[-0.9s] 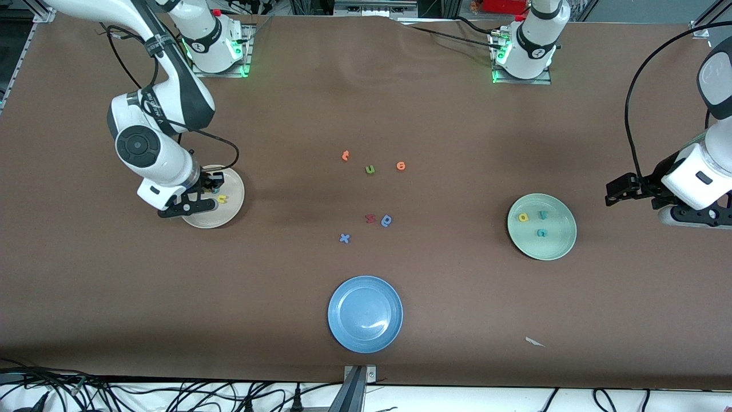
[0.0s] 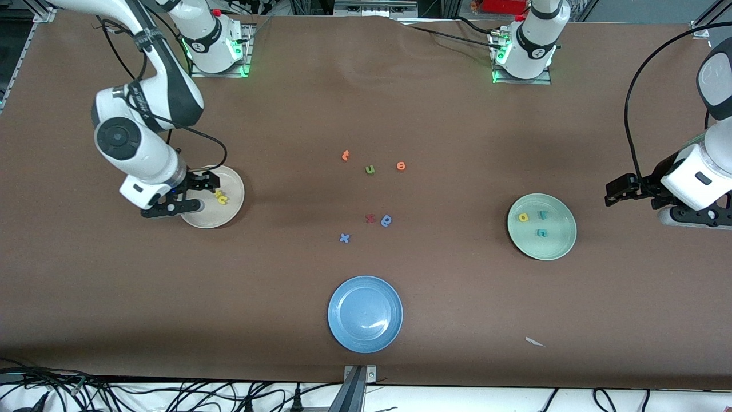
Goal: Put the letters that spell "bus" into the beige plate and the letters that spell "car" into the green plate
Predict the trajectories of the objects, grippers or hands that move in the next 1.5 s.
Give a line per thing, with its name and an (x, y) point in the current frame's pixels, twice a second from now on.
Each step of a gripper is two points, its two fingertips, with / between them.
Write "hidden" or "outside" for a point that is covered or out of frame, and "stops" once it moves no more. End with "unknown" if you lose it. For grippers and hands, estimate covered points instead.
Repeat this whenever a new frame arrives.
robot's right gripper: (178, 195)/(211, 190) (146, 183)/(185, 181) (102, 171)/(145, 173) (87, 158)/(130, 159)

